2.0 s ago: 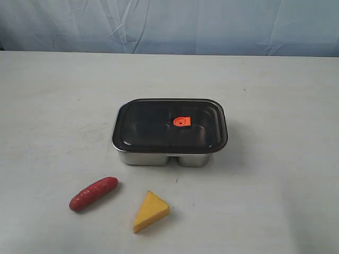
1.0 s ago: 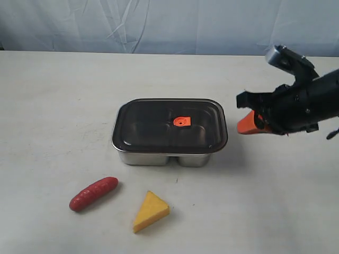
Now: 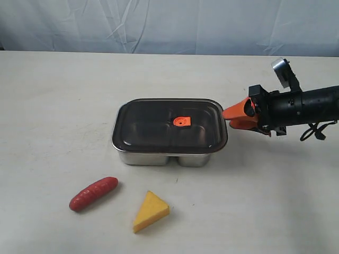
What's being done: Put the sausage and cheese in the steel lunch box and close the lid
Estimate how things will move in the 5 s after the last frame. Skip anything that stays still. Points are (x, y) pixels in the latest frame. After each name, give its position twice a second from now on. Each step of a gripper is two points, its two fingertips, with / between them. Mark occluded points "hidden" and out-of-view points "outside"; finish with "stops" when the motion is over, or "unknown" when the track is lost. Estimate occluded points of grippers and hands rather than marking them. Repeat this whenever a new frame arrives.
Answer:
tinted lid with orange seal and valve: (169, 126) (169, 126) (168, 126) (165, 127) (164, 128) (164, 128) (163, 124) (167, 93) (226, 58) (325, 84) (311, 158)
steel two-compartment lunch box: (168, 134) (168, 134) (167, 134) (163, 135) (161, 135) stops
robot's right gripper: (224, 115)/(234, 124) (220, 118)/(234, 135) (203, 124)/(218, 140) (205, 131)/(211, 137) (207, 132)/(213, 138) (209, 130)/(222, 141) (210, 134)/(213, 138) (212, 96)/(215, 99) (287, 53)/(292, 50) outside outside

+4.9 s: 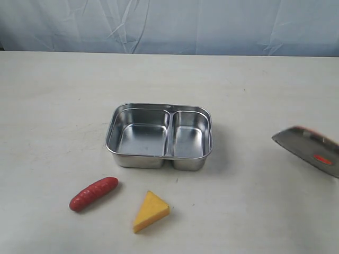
tinted lid with orange seal and valve: (318, 154) (284, 173) (275, 194) stops
yellow cheese wedge: (151, 212) (151, 212) (151, 212) (151, 212) (151, 212) (151, 212) (149, 214) hidden (145, 156) (176, 131) (184, 131)
robot's right gripper: outside (318, 217)/(319, 214) (309, 240)/(318, 207) (225, 188)/(240, 165) (152, 217)/(149, 184) (144, 224)/(135, 196) (144, 229)/(134, 203) (143, 231)/(135, 208) (126, 199)/(126, 175) (171, 119)/(183, 107) (172, 127)/(186, 113)

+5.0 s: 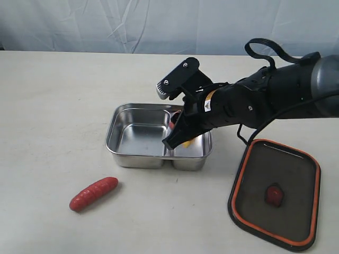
red sausage: (94, 194) (94, 194) (94, 194) (92, 192) (92, 190) (92, 188) (91, 187) (92, 185) (93, 185) stops
yellow cheese wedge: (184, 131) (188, 146) (189, 149) (189, 149) (189, 149) (189, 149) (189, 149) (189, 149) hidden (189, 149) (189, 149)
robot's right gripper: (172, 127)/(186, 113) (141, 130)/(158, 109) (85, 197)/(90, 167) (89, 197)/(89, 185) (91, 191)/(90, 180) (90, 192)/(90, 169) (98, 194)/(97, 177) (103, 190)/(101, 173) (101, 188)/(100, 172) (103, 185)/(103, 175) (90, 164)/(90, 164)

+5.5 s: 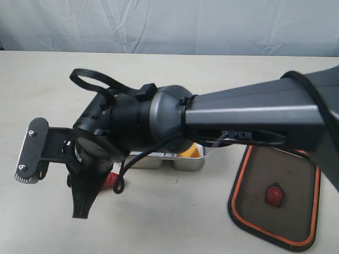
steel two-compartment lunch box: (159, 137) (159, 137) (161, 136) (165, 134) (166, 134) (166, 134) (165, 134) (162, 137) (159, 139) stops
red sausage: (94, 181) (96, 179) (97, 172) (100, 165) (109, 150) (129, 115) (145, 119) (139, 139) (133, 156) stops
robot's right gripper: (83, 183)/(88, 162) (90, 196)/(95, 170) (95, 185)/(99, 161) (102, 175)/(107, 159) (99, 178)/(105, 162) (100, 122)/(111, 107) (143, 133)/(155, 121) (138, 150)/(152, 139) (133, 150)/(147, 140) (169, 106)/(185, 94) (264, 205)/(280, 188)

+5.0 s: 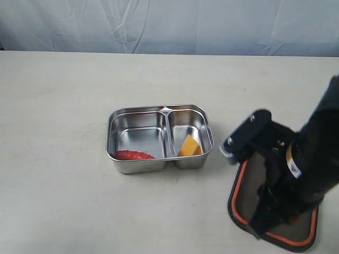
tinted lid with orange seal and valve: (275, 194) (275, 195) (275, 195) (275, 196) (291, 198) (279, 164) (279, 154) (274, 143) (270, 131) (264, 117) (267, 103)
robot's left gripper: outside outside outside outside outside outside outside outside outside (21, 167)/(21, 167) outside
robot's right gripper: (264, 205)/(280, 188) (268, 238)/(282, 220) (264, 244)/(275, 225) outside/(274, 238) (264, 251)/(269, 244) (237, 189)/(244, 184) (242, 194)/(249, 188) (247, 194)/(254, 188) (234, 169)/(241, 165) (226, 126)/(233, 125) (230, 110)/(236, 110)

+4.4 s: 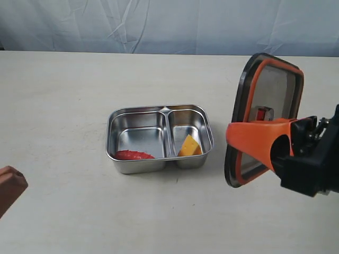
tinted lid with orange seal and valve: (264, 119) (263, 110) (281, 76) (288, 62) (279, 58) (257, 57) (244, 75) (233, 86) (171, 47) (148, 68) (137, 75)
robot's left gripper: (23, 173)/(23, 173) outside (116, 96)/(122, 115) (187, 109)/(207, 146) (212, 85)/(235, 118) (228, 78)/(248, 102) (214, 100)/(220, 109) (191, 89)/(197, 98) (139, 55)/(147, 63) (112, 67)/(118, 77) (97, 80)/(104, 89)
robot's right gripper: (226, 131)/(233, 130) (228, 118)/(234, 118) (256, 57)/(261, 62) (281, 15)/(282, 25) (275, 6)/(275, 17) (244, 8)/(245, 18) (225, 56)/(226, 58) (228, 86)/(229, 87) (217, 98)/(248, 120) (234, 65)/(243, 84) (213, 74)/(226, 87)

